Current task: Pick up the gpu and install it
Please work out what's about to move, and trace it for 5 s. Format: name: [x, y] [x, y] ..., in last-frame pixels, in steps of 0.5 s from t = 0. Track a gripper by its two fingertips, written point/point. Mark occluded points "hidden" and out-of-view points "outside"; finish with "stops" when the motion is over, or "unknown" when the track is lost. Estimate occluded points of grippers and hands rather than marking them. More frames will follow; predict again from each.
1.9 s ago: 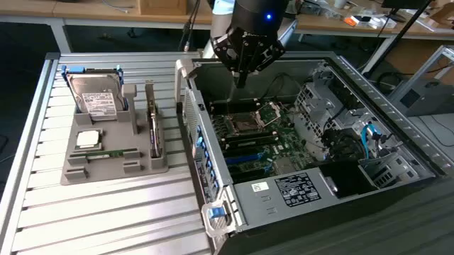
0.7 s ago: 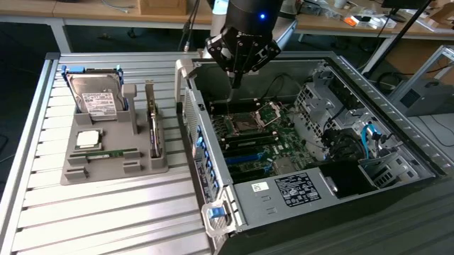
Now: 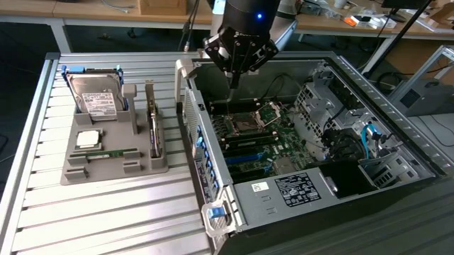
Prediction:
gripper: [232, 84]/[232, 84] [231, 85]/[230, 85] [229, 85]/[229, 85] [228, 85]/[227, 85] [226, 85]/[226, 85] [225, 85]/[225, 85] [224, 85]/[223, 85] [222, 85]/[222, 85] stops

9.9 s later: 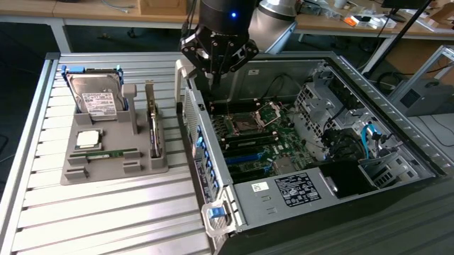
gripper: [214, 86]/[213, 86] [213, 86]/[212, 86] [212, 86]/[211, 86] [211, 86]/[211, 86] [210, 86]/[210, 86] [210, 86]/[209, 86] [209, 86]/[208, 86] [207, 86]/[207, 86] [205, 86]/[205, 86] stops

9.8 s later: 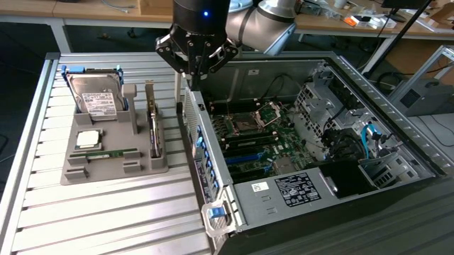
gripper: [194, 87]/[194, 87] [194, 87]/[194, 87] [193, 87]/[193, 87] [193, 87]/[193, 87] [192, 87]/[192, 87] [191, 87]/[191, 87] [189, 87]/[189, 87] [188, 87]/[188, 87] stops

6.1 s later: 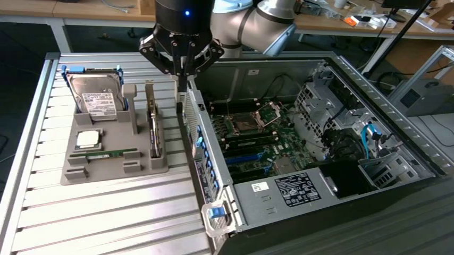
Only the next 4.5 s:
gripper: [181, 88]/[181, 88] [180, 88]/[179, 88] [178, 88]/[178, 88] [177, 88]/[176, 88] [175, 88]/[175, 88] [174, 88]/[174, 88] [173, 88]/[173, 88] [172, 88]/[172, 88] stops

